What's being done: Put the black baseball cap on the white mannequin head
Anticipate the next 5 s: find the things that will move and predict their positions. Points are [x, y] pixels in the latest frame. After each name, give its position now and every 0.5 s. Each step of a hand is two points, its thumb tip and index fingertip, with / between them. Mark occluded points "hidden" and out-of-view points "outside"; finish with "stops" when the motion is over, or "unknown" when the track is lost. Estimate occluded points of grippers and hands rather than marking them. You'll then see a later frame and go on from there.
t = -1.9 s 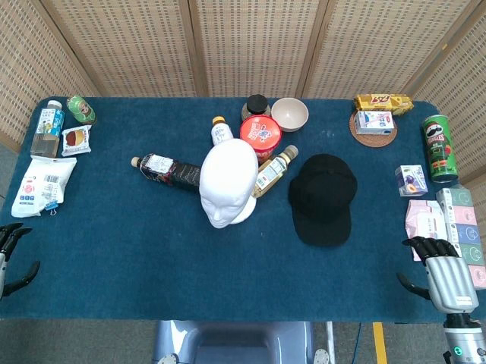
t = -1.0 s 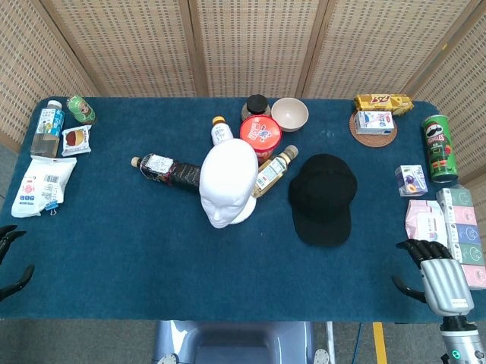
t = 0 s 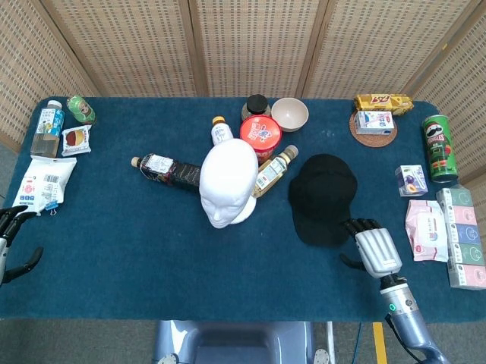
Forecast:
black baseball cap: [323, 199] [323, 199] [323, 199] [323, 199] [323, 197] [321, 185] [321, 174] [321, 168] [324, 160] [327, 158] [333, 156]
left robot hand: [41, 248]/[36, 214] [39, 244]/[33, 210] [36, 245]/[30, 210] [34, 245]/[27, 211] [32, 247]/[25, 212] [28, 248]/[20, 213] [24, 249]/[15, 214] [20, 250]/[10, 216] stops
right robot hand: [340, 255]/[342, 224] [332, 249]/[337, 223] [326, 247]/[332, 222] [324, 244]/[330, 222] [325, 241]/[330, 219] [326, 226]/[334, 203] [329, 210]/[337, 186] [331, 201]/[338, 177] [334, 194]/[339, 174] [335, 193]/[341, 174] [340, 189]/[347, 172]

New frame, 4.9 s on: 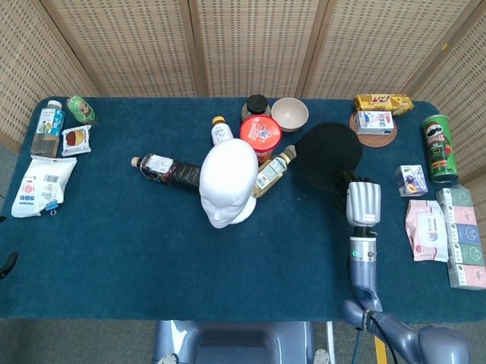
black baseball cap: [329, 156] [348, 153] [350, 147] [317, 133] [277, 121] [252, 123] [237, 138] [229, 155] [225, 169] [223, 179] [225, 185]
left robot hand: [17, 253]/[6, 218] [24, 251]/[15, 217] [30, 251]/[21, 218] [28, 256]/[19, 222] [23, 260]/[14, 227] [23, 261]/[14, 229] [25, 261]/[16, 231] [24, 262]/[16, 232] stops
right robot hand: [336, 191]/[342, 173] [358, 183]/[367, 168] [365, 172]/[379, 159] [338, 159]/[353, 143] [299, 147]/[310, 131] [270, 152]/[275, 139] [252, 173]/[252, 161] [240, 194]/[237, 181] [230, 211]/[226, 198] [225, 224]/[218, 211] [225, 228]/[214, 213]

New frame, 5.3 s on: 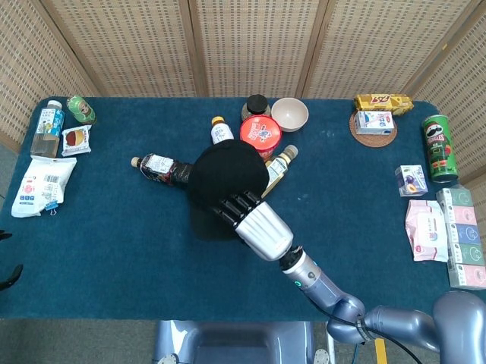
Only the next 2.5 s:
left robot hand: [21, 265]/[12, 235] [24, 265]/[15, 235] [22, 263]/[12, 233] [18, 262]/[8, 233] [16, 267]/[6, 242] [13, 273]/[5, 251]
right robot hand: [226, 230]/[213, 209] [237, 231]/[215, 202] [273, 228]/[254, 195] [331, 226]/[320, 192] [379, 237]/[376, 211] [390, 253]/[389, 229]

